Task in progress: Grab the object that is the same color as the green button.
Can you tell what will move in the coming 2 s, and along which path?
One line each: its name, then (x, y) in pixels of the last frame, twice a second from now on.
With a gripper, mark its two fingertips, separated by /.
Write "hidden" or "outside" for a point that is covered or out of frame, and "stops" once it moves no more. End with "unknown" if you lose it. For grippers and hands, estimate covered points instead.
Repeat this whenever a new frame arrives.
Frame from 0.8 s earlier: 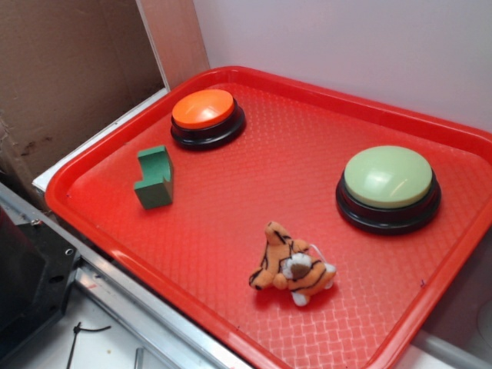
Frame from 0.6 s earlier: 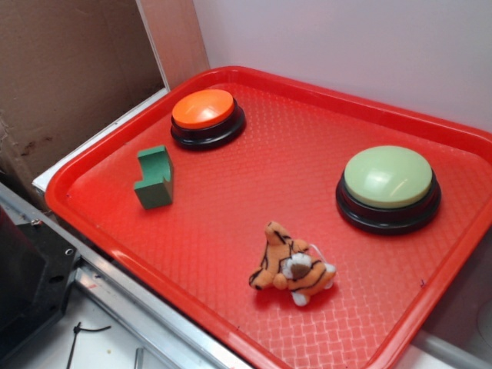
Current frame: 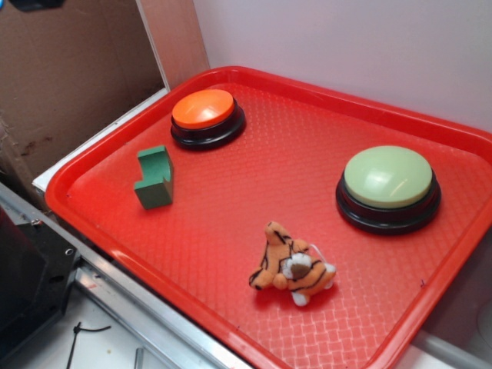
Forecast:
robot's right gripper: (4, 15)/(55, 7) (74, 95)/(135, 73) (117, 160)/(175, 135) (138, 194)/(193, 174) (151, 200)/(193, 184)

